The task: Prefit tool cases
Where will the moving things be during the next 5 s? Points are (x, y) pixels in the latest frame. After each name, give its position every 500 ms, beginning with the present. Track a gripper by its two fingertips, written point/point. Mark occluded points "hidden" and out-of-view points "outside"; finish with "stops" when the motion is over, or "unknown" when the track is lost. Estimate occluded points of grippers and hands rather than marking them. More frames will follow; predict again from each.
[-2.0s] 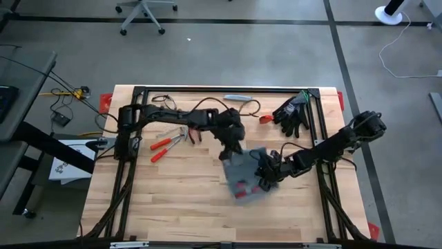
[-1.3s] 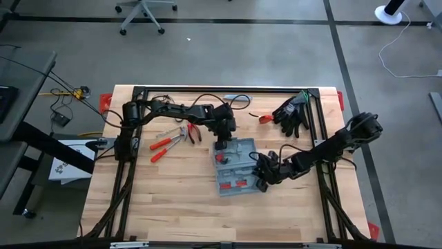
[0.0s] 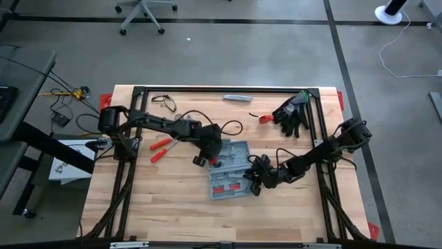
red bit holder: (218, 190) (218, 190) (221, 193) (224, 198) stops
hex key set in red holder: (215, 162) (215, 162) (214, 166) (212, 171) hidden hidden (194, 125) (194, 127) stops
robot's left gripper: (218, 149)/(215, 155) (217, 153)/(215, 159) (214, 161)/(211, 167) (212, 170)/(211, 171) (215, 169)/(215, 169) (220, 138)/(220, 138) (198, 110)/(198, 110) (190, 114)/(190, 114) (193, 116)/(193, 116) (194, 119)/(194, 119) (195, 122)/(195, 123)

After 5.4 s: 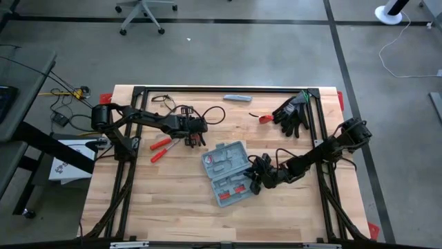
gray plastic tool case: (229, 174) (229, 174) (229, 174) (229, 174) (229, 174) (229, 174) (231, 169) (235, 162) (235, 162) (234, 160) (232, 157)
red bit holder: (224, 196) (224, 196) (224, 196) (224, 196) (224, 196) (224, 196) (222, 188) (219, 176) stops
red bit holder: (239, 189) (239, 189) (239, 189) (239, 189) (239, 189) (239, 189) (237, 185) (235, 178) (235, 178) (235, 177) (235, 173)
robot's left gripper: (194, 123)/(194, 124) (197, 127)/(197, 128) (195, 128)/(195, 132) (196, 128)/(196, 133) (202, 139)/(203, 143) (203, 168)/(203, 168) (211, 170)/(211, 170) (215, 154)/(215, 154) (215, 165)/(215, 165) (220, 168)/(219, 174) (220, 168)/(219, 176)
robot's right gripper: (244, 173)/(245, 170) (244, 173)/(245, 170) (244, 173)/(245, 171) (244, 173)/(245, 171) (244, 173)/(245, 171) (244, 174)/(245, 171) (244, 174)/(245, 172) (242, 169)/(243, 166) (242, 168)/(244, 166) (242, 168)/(244, 165) (241, 162)/(242, 159)

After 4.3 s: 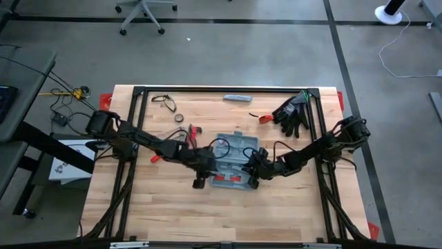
gray plastic tool case: (235, 162) (233, 158) (231, 156) (232, 153) (234, 151) stops
red bit holder: (219, 177) (220, 175) (220, 173) (220, 170) (219, 166) (215, 164) (205, 161) (198, 164) stops
red bit holder: (235, 178) (235, 175) (236, 171) (236, 169) stops
robot's left gripper: (218, 172)/(217, 175) (220, 169)/(218, 177) (221, 170)/(221, 178) (219, 164)/(219, 172) (220, 164)/(220, 168) (221, 160)/(221, 164) (214, 154)/(214, 157) (202, 161)/(202, 165) (200, 161)/(200, 167) (200, 163)/(201, 169) (204, 158)/(204, 164)

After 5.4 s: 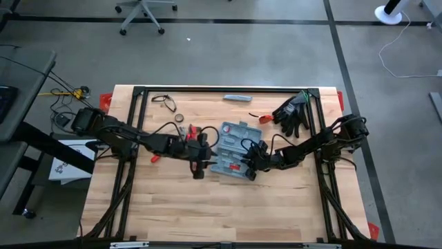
robot's left gripper: (218, 156)/(217, 162) (226, 158)/(225, 164) (233, 162)/(231, 167) (235, 160)/(232, 168) (235, 163)/(233, 169) (234, 164)/(234, 166) (236, 159)/(236, 160) (237, 158)/(237, 158) (238, 152)/(236, 160) (236, 159)/(235, 167) (237, 160)/(236, 168)
robot's right gripper: (242, 160)/(243, 157) (242, 160)/(243, 157) (242, 160)/(243, 157) (242, 160)/(243, 157) (241, 160)/(242, 157) (241, 161)/(242, 158) (247, 163)/(249, 160) stops

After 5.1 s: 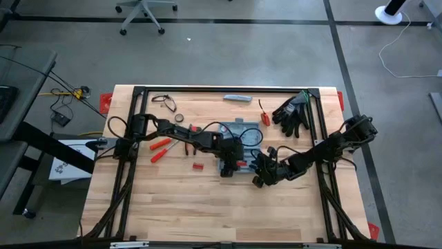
gray plastic tool case: (240, 147) (238, 149) (235, 151) (237, 150) (240, 149) (245, 150) stops
red bit holder: (241, 163) (239, 165) (238, 167) (241, 167) hidden hidden (254, 167) stops
robot's left gripper: (237, 160)/(236, 169) (239, 157)/(238, 167) (226, 160)/(226, 169) (231, 156)/(232, 166) (233, 157)/(233, 166) (233, 155)/(234, 164) (236, 156)/(237, 165) (236, 156)/(237, 165) (238, 158)/(238, 167) stops
robot's right gripper: (249, 165)/(251, 162) (245, 165)/(246, 162) (239, 165)/(239, 159) (240, 170)/(240, 163) (243, 172)/(243, 166) (247, 172)/(246, 165) (253, 171)/(253, 165) stops

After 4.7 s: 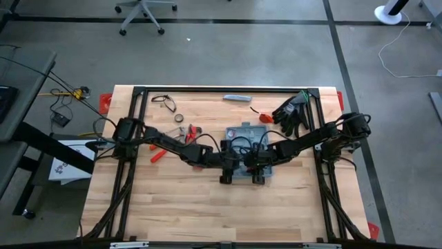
robot's right gripper: (251, 172)/(251, 166) (251, 172)/(251, 166) (251, 171)/(251, 168) (254, 167)/(254, 163) (255, 163)/(255, 163) (253, 171)/(254, 164) (253, 171)/(254, 161) (251, 173)/(253, 164) (255, 169)/(255, 166) (255, 167)/(256, 164) (256, 160)/(257, 157)

